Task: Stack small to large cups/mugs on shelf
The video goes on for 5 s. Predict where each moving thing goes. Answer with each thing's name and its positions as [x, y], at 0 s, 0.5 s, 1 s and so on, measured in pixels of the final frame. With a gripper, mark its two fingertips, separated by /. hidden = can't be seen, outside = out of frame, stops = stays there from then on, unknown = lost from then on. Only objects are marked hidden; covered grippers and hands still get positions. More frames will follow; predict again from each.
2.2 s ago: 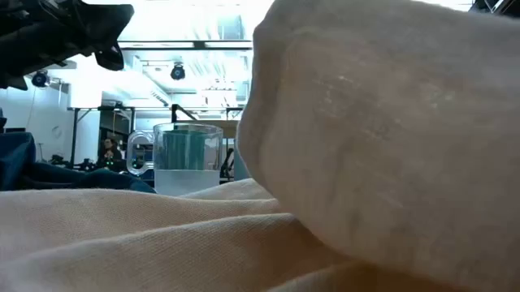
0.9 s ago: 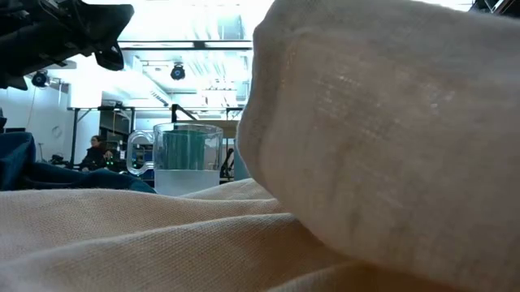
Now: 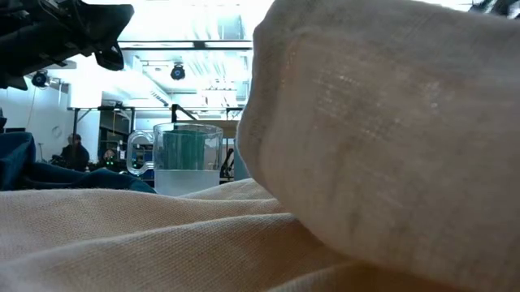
left gripper: [132, 11]/[131, 6] [125, 6]/[123, 3] [121, 1]/[118, 0] [126, 1]/[123, 0] [126, 8]/[124, 5] [131, 20]/[131, 16] [146, 28]/[145, 24] [139, 53]/[139, 49] [141, 53]/[141, 48] [139, 74]/[138, 70] [137, 61]/[136, 57]

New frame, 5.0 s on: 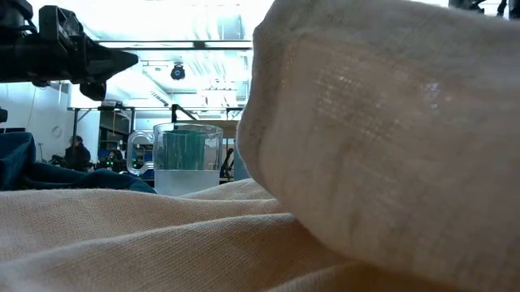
left gripper: [137, 61]/[136, 57] [137, 60]/[136, 56] [137, 59]/[136, 54] [136, 58]/[136, 53] [136, 56]/[135, 51] [136, 53]/[134, 48] [136, 52]/[134, 47] [133, 41]/[131, 36] [132, 38]/[130, 33] stops

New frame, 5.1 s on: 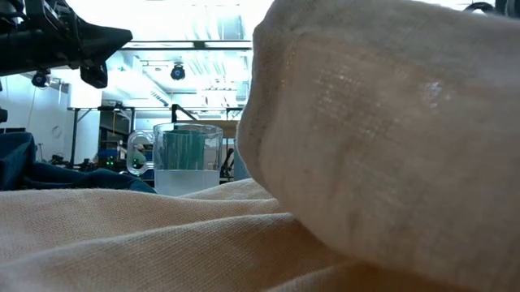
blue and white floral mug: hidden hidden hidden hidden hidden hidden hidden [255, 46] [239, 54] [227, 75] [223, 82]
right gripper: outside outside outside outside outside outside outside [268, 44]/[271, 42] [251, 51]/[255, 49] [236, 68]/[242, 67] [231, 74]/[238, 73]

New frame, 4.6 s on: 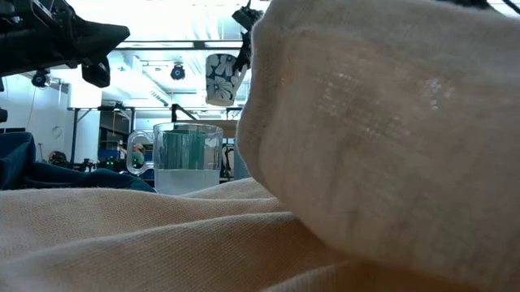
blue and white floral mug: [225, 79] [223, 83] [221, 87] [219, 91] [217, 95] [214, 100] stops
left gripper: [129, 34]/[127, 28] [129, 34]/[127, 29] [130, 35]/[127, 29] [130, 35]/[128, 29] [130, 35]/[128, 29] [130, 35]/[128, 29] [130, 35]/[128, 30] [130, 36]/[128, 30] [130, 36]/[128, 30] [130, 36]/[128, 30] [123, 17]/[121, 12]
right gripper: [233, 71]/[240, 71] [231, 75]/[237, 74] [228, 78]/[235, 77] [226, 83]/[232, 82] [224, 88]/[230, 88] [222, 94]/[228, 93] [220, 97]/[230, 98] [222, 100]/[234, 101] [229, 99]/[241, 101] [253, 88]/[264, 91] outside

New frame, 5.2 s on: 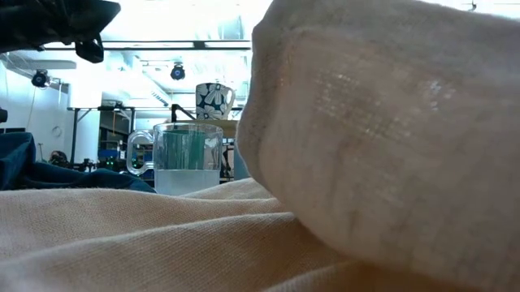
left gripper: [120, 9]/[118, 4] outside outside outside outside outside outside [112, 10]/[110, 5] [116, 20]/[114, 15] [121, 28]/[119, 23] [128, 44]/[126, 38]

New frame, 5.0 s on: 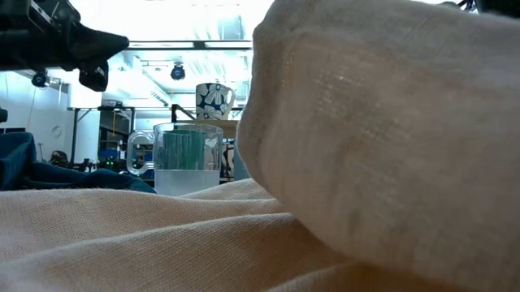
left gripper: [128, 45]/[127, 39] [131, 53]/[129, 47] [131, 53]/[129, 47] [131, 50]/[129, 44] [131, 53]/[129, 47] [132, 58]/[129, 53] stops

